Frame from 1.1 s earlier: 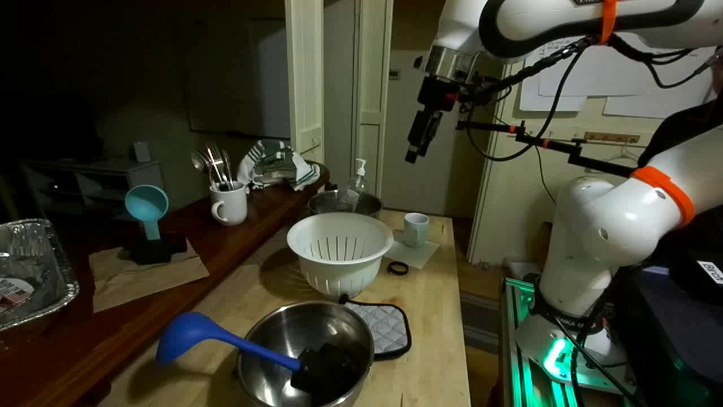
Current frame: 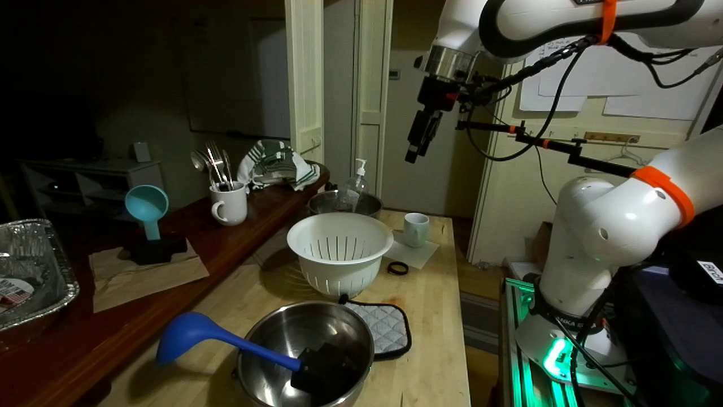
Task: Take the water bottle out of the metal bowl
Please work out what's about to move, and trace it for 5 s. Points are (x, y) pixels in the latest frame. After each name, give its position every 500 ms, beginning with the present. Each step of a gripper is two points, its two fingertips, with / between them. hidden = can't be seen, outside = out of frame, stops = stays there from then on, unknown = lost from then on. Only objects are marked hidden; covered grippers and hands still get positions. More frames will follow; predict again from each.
clear plastic water bottle: (342, 211) (342, 211) (342, 211) (342, 211) (342, 211) (342, 211) (342, 211) (342, 212) (341, 211) (337, 197) (333, 184)
gripper: (419, 156)/(409, 163) (401, 148)/(386, 153) (386, 166)/(367, 173) (381, 166)/(359, 172) (365, 176)/(342, 181) (362, 181)/(339, 187) (354, 184)/(330, 190) (354, 186)/(334, 192) (347, 191)/(338, 194) (345, 179)/(336, 181) (341, 143)/(333, 143)

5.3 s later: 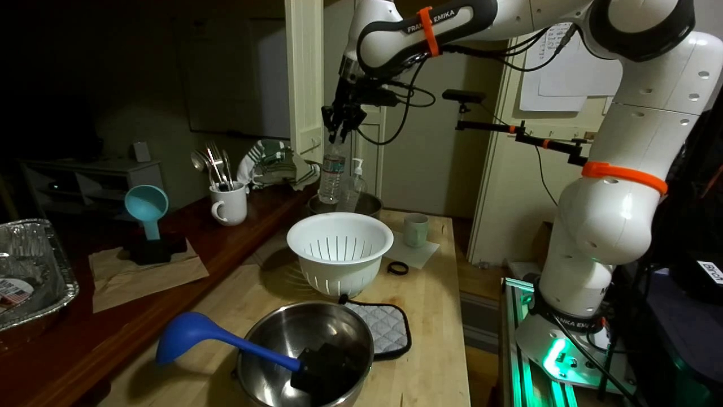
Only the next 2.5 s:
clear plastic water bottle: (331, 175) (280, 164) (270, 161) (265, 168) (261, 174) (259, 175)
gripper: (341, 142)/(332, 142) (290, 129)/(280, 129) (274, 121)/(264, 121) (273, 139)/(264, 139) (269, 136)/(254, 136) (271, 116)/(242, 116)

